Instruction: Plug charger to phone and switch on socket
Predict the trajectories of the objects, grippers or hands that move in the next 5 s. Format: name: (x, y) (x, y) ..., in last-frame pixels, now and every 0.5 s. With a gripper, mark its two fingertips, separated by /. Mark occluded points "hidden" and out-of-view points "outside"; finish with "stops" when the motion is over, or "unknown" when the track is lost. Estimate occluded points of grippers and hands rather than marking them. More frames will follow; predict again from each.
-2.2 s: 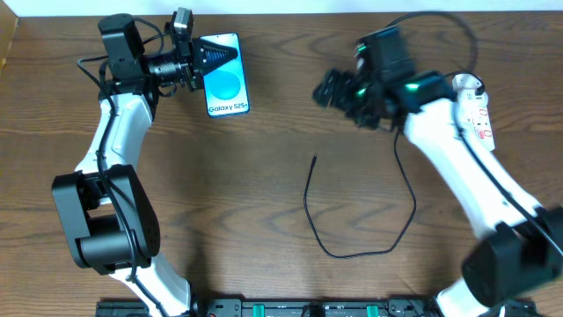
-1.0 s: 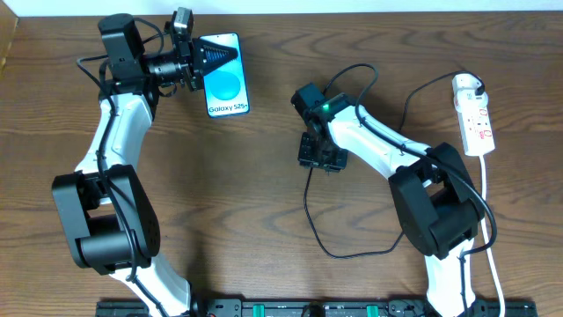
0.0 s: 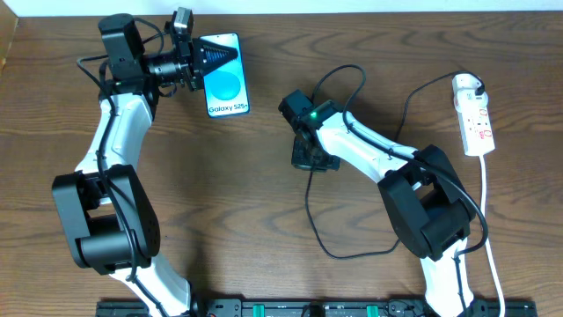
blue-screen Galaxy smartphone: (224, 76) (224, 76) (225, 70) (249, 62) (255, 48) (259, 43) (261, 36) (251, 32) stops
black charging cable: (405, 176) (405, 176) (401, 167) (395, 160) (393, 157) (390, 154) (387, 151) (385, 147) stops
robot's left gripper: (236, 54)/(236, 53) (236, 54)/(236, 53) (233, 48)/(233, 48) (261, 39)/(261, 39) (259, 22)/(259, 21) (265, 19)/(266, 19) (266, 5)/(266, 4) (248, 0)/outside stops
robot's right gripper: (311, 165)/(313, 165) (300, 163)/(300, 163) (291, 136)/(291, 136) (283, 117)/(283, 117) (280, 113)/(280, 113) (278, 103)/(278, 103) (277, 99)/(277, 99) (274, 90)/(274, 90) (269, 91)/(269, 91) stops

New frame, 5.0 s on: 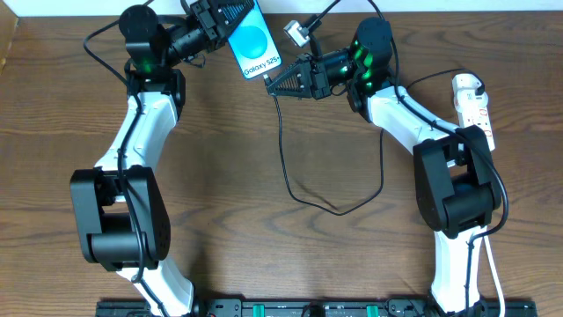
blue-screen Galaxy smartphone: (250, 34) (250, 34) (251, 34) (252, 35) (256, 35) (256, 38) (240, 46) (234, 53) (247, 69) (277, 100) (306, 131)
black charging cable: (382, 144) (382, 144) (382, 144) (382, 144) (382, 144) (381, 145) (377, 148) (375, 150) (378, 156) (387, 167) (397, 179)
robot's left gripper: (251, 2)/(251, 2) (252, 3)/(252, 2) (255, 3)/(255, 3) (256, 3)/(256, 3) (263, 4)/(264, 3) (265, 7)/(266, 7) (254, 20)/(254, 20) (244, 29)/(245, 29) (254, 46)/(254, 45) (284, 105)/(285, 104) (320, 127)/(321, 127)
robot's right gripper: (269, 88)/(269, 88) (269, 88)/(269, 88) (269, 88)/(269, 88) (273, 85)/(273, 85) (273, 85)/(273, 85) (273, 86)/(273, 86) (279, 86)/(271, 79) (292, 68)/(293, 76) (306, 93)/(330, 110) (359, 62)/(397, 79) (370, 61)/(409, 77)

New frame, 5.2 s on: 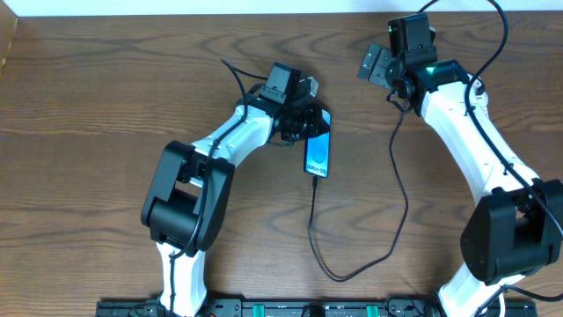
robot's left gripper: (327, 128)/(328, 128) (322, 133)/(323, 133) (320, 134)/(325, 132) (311, 132)/(338, 122) (277, 128)/(307, 118) (221, 137)/(254, 130) (172, 124)/(215, 118) (150, 135)/(200, 127) stops
robot's right gripper: (370, 61)/(410, 78) (370, 62)/(410, 78) (370, 63)/(410, 79) (370, 63)/(410, 80) (370, 64)/(410, 80) (370, 64)/(410, 80) (370, 64)/(410, 80) (370, 65)/(410, 81) (373, 64)/(418, 73) (485, 30)/(535, 45) (504, 58)/(544, 72)

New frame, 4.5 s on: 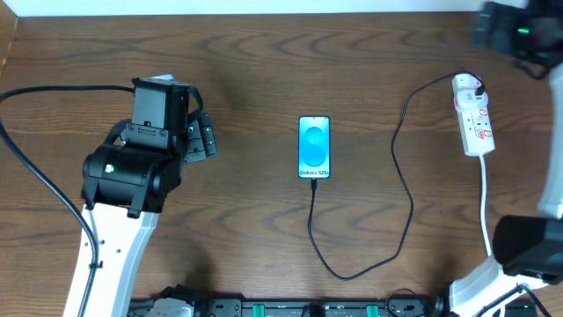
robot's right gripper: (485, 30)/(535, 45) (504, 58)/(544, 72) (468, 83)/(499, 99) (460, 87)/(490, 102) (449, 94)/(480, 106) stops

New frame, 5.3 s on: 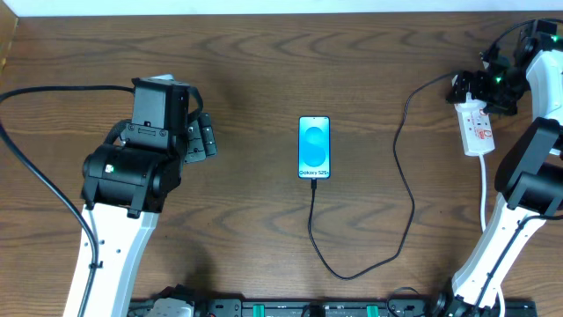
robot's left gripper: (150, 134)/(200, 127) (150, 134)/(200, 127) (150, 134)/(200, 127) (150, 134)/(200, 127) (150, 134)/(200, 127) (150, 134)/(200, 127) (150, 134)/(200, 127) (150, 134)/(200, 127) (150, 142)/(200, 135) (152, 166)/(198, 155) (142, 177)/(184, 164)
robot's right gripper: (447, 100)/(482, 109) (446, 101)/(481, 111) (446, 103)/(481, 112) (444, 103)/(479, 112) (448, 106)/(486, 120) (506, 63)/(556, 86) (517, 58)/outside stops

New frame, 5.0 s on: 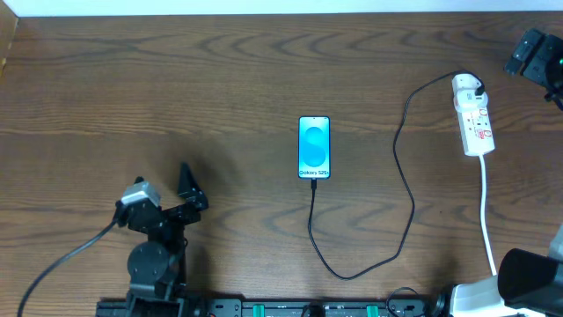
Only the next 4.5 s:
robot's left gripper: (142, 177)/(184, 164) (142, 187)/(181, 173) (148, 184)/(190, 175) stops
robot's right gripper: (517, 58)/outside (517, 58)/outside (517, 58)/outside (517, 58)/outside (517, 58)/outside (517, 58)/outside (519, 59)/outside (497, 101)/(545, 125) (486, 132)/(529, 156) (485, 147)/(525, 170)

